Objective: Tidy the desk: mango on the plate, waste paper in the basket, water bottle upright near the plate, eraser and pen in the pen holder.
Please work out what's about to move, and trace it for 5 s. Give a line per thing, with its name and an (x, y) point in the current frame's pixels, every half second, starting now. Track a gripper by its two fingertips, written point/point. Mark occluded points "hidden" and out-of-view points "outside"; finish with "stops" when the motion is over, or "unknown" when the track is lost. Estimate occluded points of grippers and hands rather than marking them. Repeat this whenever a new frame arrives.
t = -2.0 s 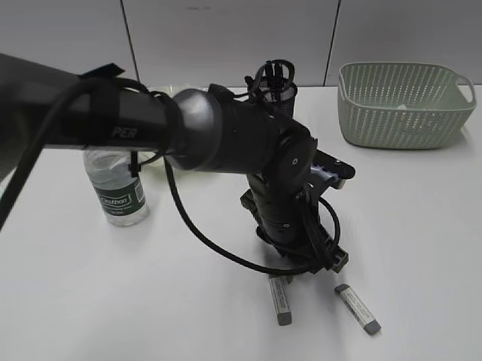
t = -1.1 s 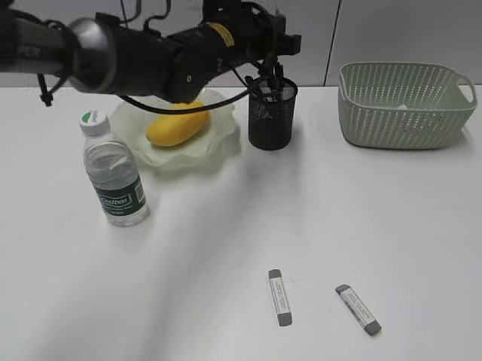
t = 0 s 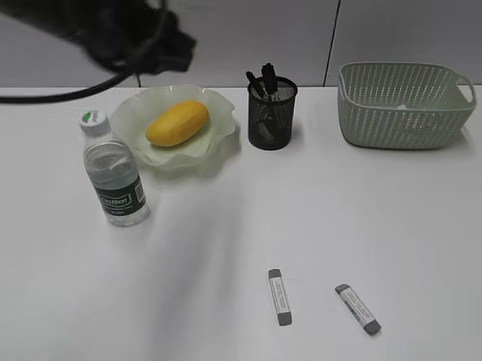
grey and white eraser: (358, 309) (358, 309) (358, 309) (358, 309) (361, 306) (346, 237) (284, 85) (275, 82) (279, 112) (279, 122) (279, 122)
robot's left gripper: (170, 50)/(193, 57) outside outside stops
robot's right gripper: outside outside (451, 157)/outside (385, 275)/(415, 266) (343, 299)/(366, 288) (338, 248)/(348, 243) (276, 51)/(287, 47) (280, 33)/(290, 31) (266, 57)/(297, 53) (346, 143)/(375, 131) outside

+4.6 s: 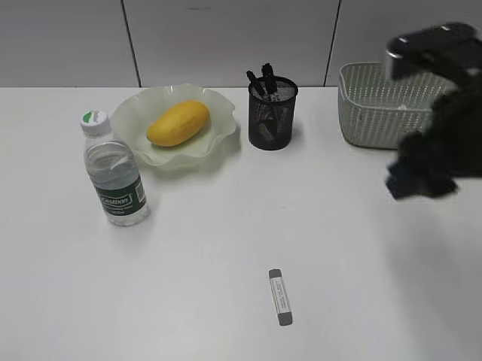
grey and white eraser: (280, 297) (280, 297) (280, 297) (280, 297) (280, 291) (280, 210) (281, 129) (281, 53) (277, 87) (272, 120) (272, 124)
robot's left gripper: outside outside (65, 117)/(85, 126) (258, 226)/(292, 242) (256, 271)/(289, 276) (274, 268)/(284, 269) (296, 77)/(304, 79) (281, 24)/(288, 25) (254, 38)/(277, 45) (187, 16)/(212, 24) outside
robot's right gripper: (374, 167)/(404, 155) outside stops

